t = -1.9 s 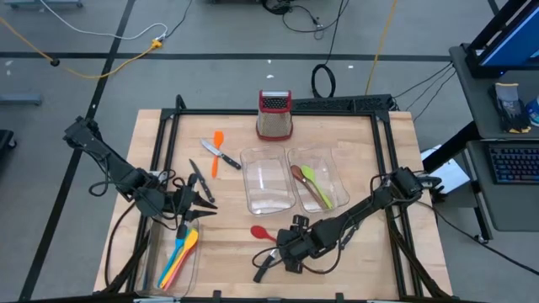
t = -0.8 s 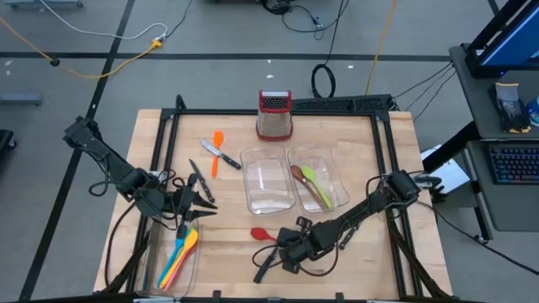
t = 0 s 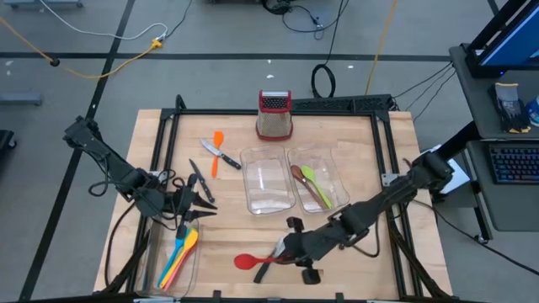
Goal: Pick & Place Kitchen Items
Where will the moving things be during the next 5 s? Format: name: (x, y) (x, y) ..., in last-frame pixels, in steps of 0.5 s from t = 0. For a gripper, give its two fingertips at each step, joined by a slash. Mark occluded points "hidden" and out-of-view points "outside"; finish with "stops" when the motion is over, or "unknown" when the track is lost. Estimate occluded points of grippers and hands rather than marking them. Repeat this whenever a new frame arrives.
red spoon: (264, 261) (270, 217) (305, 196) (330, 177) (323, 173) (318, 171) (313, 177) (314, 181) (315, 184) stops
robot's left gripper: (218, 209)/(217, 214) (217, 213)/(216, 217) (221, 218)/(220, 222) (241, 212)/(241, 217) (246, 212)/(245, 217) (245, 213)/(244, 217) (245, 213)/(244, 217) (245, 213)/(244, 217) (245, 213)/(244, 217) (243, 213)/(242, 217) (246, 206)/(245, 210)
robot's right gripper: (281, 262)/(281, 259) (283, 225)/(284, 222) (307, 201)/(307, 199) (329, 194)/(328, 192) (318, 189)/(318, 189) (319, 183)/(318, 183) (319, 190)/(320, 189) (320, 192)/(322, 191) (318, 192)/(323, 191) (312, 189)/(315, 187) (324, 209)/(324, 208)

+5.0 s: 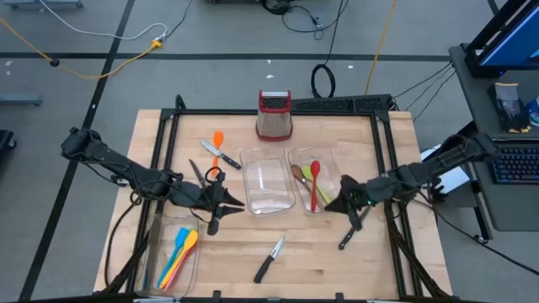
slim black-handled knife: (355, 226) (355, 226) (355, 226) (355, 226) (355, 226) (355, 227) (355, 227) (355, 228) (349, 236) (334, 248) (312, 236)
robot's right gripper: (324, 209)/(324, 208) (321, 236)/(320, 235) (318, 249)/(316, 245) (344, 256)/(338, 246) (351, 242)/(347, 233) (355, 237)/(350, 228) (355, 236)/(350, 228) (357, 235)/(355, 232) (349, 247)/(348, 245) (331, 259)/(329, 257) (312, 242)/(311, 241)

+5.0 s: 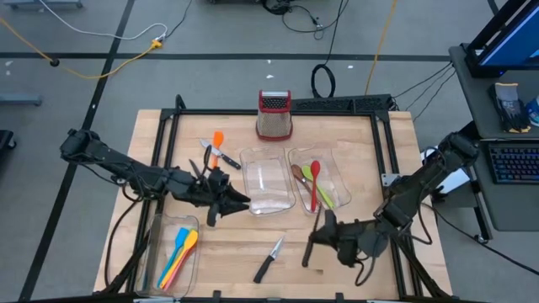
slim black-handled knife: (312, 236) (286, 215) (281, 210) (277, 205) (275, 202) (272, 200) (273, 197) (269, 188) (264, 181) stops
robot's left gripper: (251, 200)/(250, 207) (254, 193)/(253, 201) (263, 201)/(262, 207) (272, 213)/(271, 219) (273, 215)/(272, 221) (272, 219)/(272, 224) (271, 215)/(271, 218) (272, 199)/(272, 201) (259, 187)/(261, 189) (258, 182)/(260, 184) (266, 187)/(269, 188)
robot's right gripper: (312, 242)/(311, 241) (285, 219)/(285, 219) (275, 210)/(274, 210) (274, 208)/(274, 208) (273, 206)/(273, 205) (269, 205)/(268, 204) (270, 205)/(268, 203) (279, 197)/(278, 194) (290, 198)/(290, 198) (298, 193)/(298, 193) (307, 201)/(307, 201)

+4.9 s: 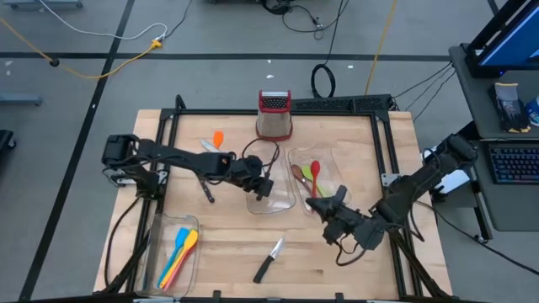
robot's left gripper: (265, 187)/(268, 188) (264, 189)/(266, 190) (264, 188)/(269, 190) (266, 182)/(271, 184) (218, 155)/(224, 156) (217, 153)/(221, 159) (216, 160)/(216, 167) (224, 151)/(226, 158) (221, 149)/(225, 153) (221, 152)/(226, 155) (223, 156)/(229, 156)

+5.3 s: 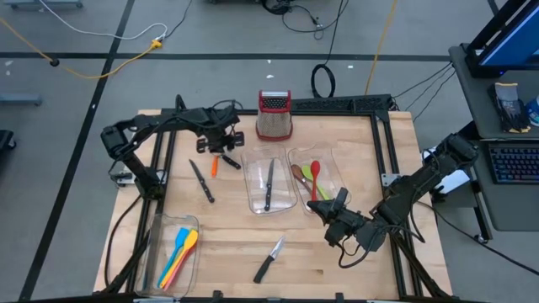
wide-bladed black-handled knife: (221, 154) (221, 154) (221, 154) (221, 154) (221, 154) (221, 154) (224, 151) (226, 150) (226, 149) (226, 146) (228, 143)
robot's left gripper: (223, 152)/(230, 151) (223, 153)/(231, 152) (222, 157)/(235, 153) (220, 164)/(234, 160) (219, 169)/(232, 164) (223, 169)/(236, 164) (228, 170)/(231, 168) (230, 168)/(233, 167) (231, 166)/(233, 164) (230, 161)/(232, 160) (228, 158)/(230, 158)
robot's right gripper: (308, 203)/(308, 203) (308, 203)/(308, 203) (308, 205)/(308, 205) (310, 209)/(310, 209) (310, 209)/(310, 209) (310, 209)/(310, 209) (308, 213)/(308, 213) (320, 218)/(320, 218) (330, 209)/(330, 209) stops

